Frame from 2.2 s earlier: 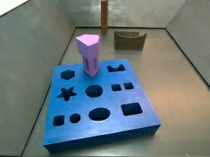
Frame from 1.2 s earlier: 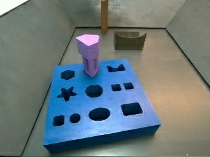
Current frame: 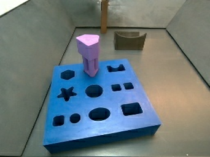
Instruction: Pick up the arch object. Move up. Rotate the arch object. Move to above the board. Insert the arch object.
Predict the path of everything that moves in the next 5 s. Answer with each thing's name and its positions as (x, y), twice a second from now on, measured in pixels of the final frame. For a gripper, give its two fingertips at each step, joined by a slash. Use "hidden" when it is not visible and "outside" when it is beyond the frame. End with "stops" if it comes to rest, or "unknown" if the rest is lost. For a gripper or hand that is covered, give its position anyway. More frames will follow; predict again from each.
brown arch block: (104, 17) (104, 17) (104, 12) (102, 6) (98, 3) (94, 2) (93, 2) (93, 12) (94, 23) (94, 28) (94, 28)
gripper: (108, 11)/(101, 11) (108, 12)/(100, 11) (108, 7)/(100, 6) outside outside outside outside (97, 3)/(87, 3) (98, 20)/(88, 20) (104, 19)/(83, 19) (104, 1)/(81, 1)

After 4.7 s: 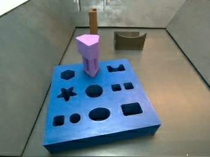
brown arch block: (94, 28) (94, 28) (94, 28) (94, 28) (94, 28) (94, 28) (94, 28) (94, 28) (92, 17) (91, 4) (94, 1)
gripper: (104, 11)/(82, 11) (104, 2)/(81, 1) (102, 3)/(83, 0) (99, 4)/outside (96, 5)/outside (92, 5)/outside (92, 17)/(93, 10) (93, 25)/(93, 21) (91, 12)/(91, 9) outside outside

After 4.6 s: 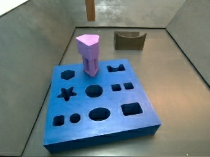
brown arch block: (90, 1) (94, 1) (99, 0) (100, 0) (99, 0) (100, 0) (108, 5) (125, 20) (122, 30) (119, 41) (118, 48)
gripper: outside outside outside outside outside outside outside (135, 5)/(118, 5) (133, 28)/(119, 30) (128, 34)/(114, 35) (130, 35)/(116, 35)

